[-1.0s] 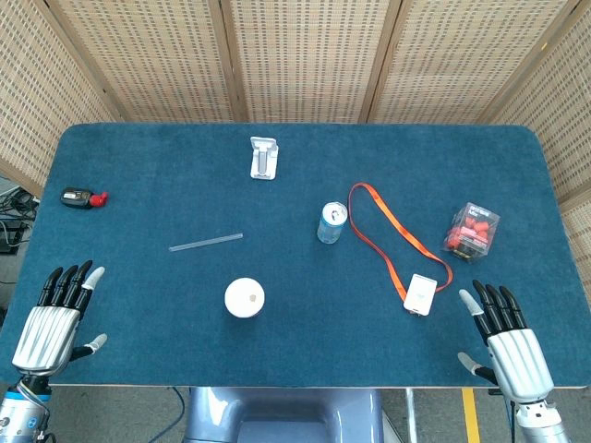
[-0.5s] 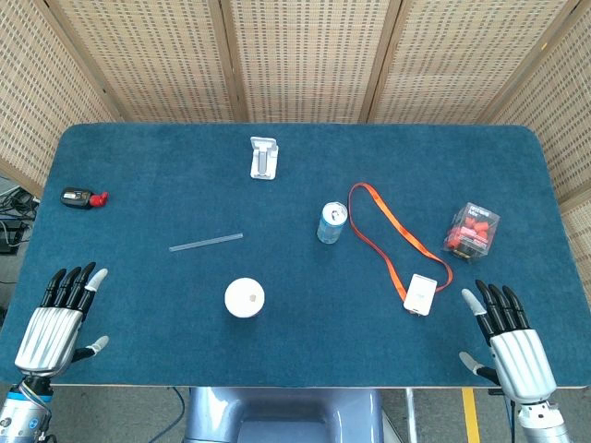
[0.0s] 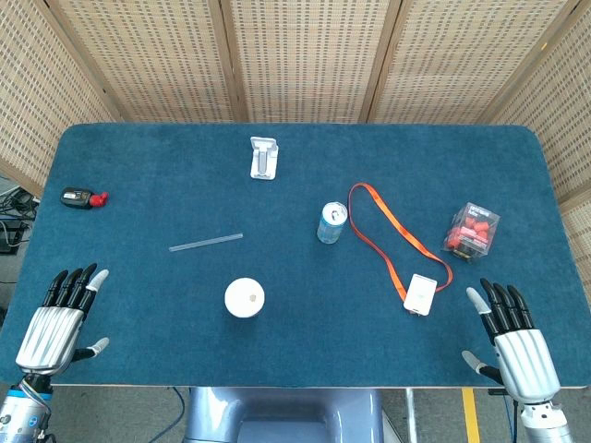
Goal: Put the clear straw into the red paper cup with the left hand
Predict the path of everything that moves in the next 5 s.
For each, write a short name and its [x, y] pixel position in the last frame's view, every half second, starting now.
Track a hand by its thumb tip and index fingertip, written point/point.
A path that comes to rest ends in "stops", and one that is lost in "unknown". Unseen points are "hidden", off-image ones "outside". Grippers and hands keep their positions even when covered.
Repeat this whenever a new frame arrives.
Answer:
clear straw: [206, 243] [206, 243] [206, 243] [206, 243] [206, 243] [206, 243] [206, 243] [206, 243] [208, 241] [218, 231] [248, 229]
left robot hand: [108, 340]/[107, 271] [127, 305]/[129, 250] [157, 262]/[163, 229] [183, 249]/[185, 228] [195, 246]/[195, 233] [197, 246]/[197, 235] [199, 247]/[199, 237] [206, 247]/[206, 237] [210, 245]/[210, 237] [221, 234]/[221, 228] [250, 232]/[252, 226]
right robot hand: [464, 352]/[468, 289] [465, 351]/[471, 287] [468, 349]/[476, 284] [472, 346]/[482, 280] [475, 344]/[487, 277] stops

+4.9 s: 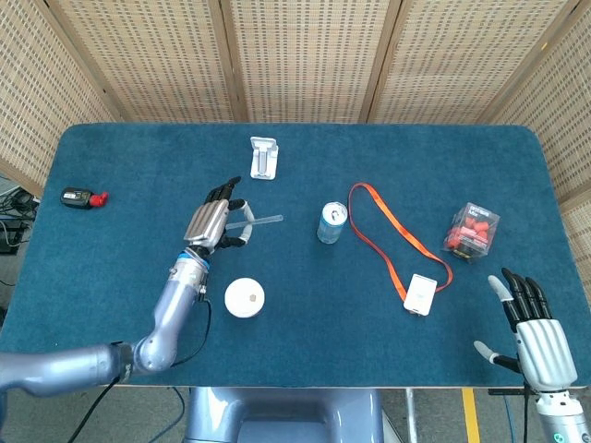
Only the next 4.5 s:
clear straw: [248, 223] [248, 253] [238, 275] [240, 284] [249, 288] [253, 291] [254, 294] stops
left robot hand: [250, 226]/[252, 220] [248, 256]/[251, 249] [238, 278]/[241, 273] [240, 289]/[243, 284] [249, 293]/[252, 288] [251, 295]/[255, 290] [249, 300]/[251, 272] [234, 298]/[230, 235] [175, 299]/[169, 235] [115, 319]/[113, 254]

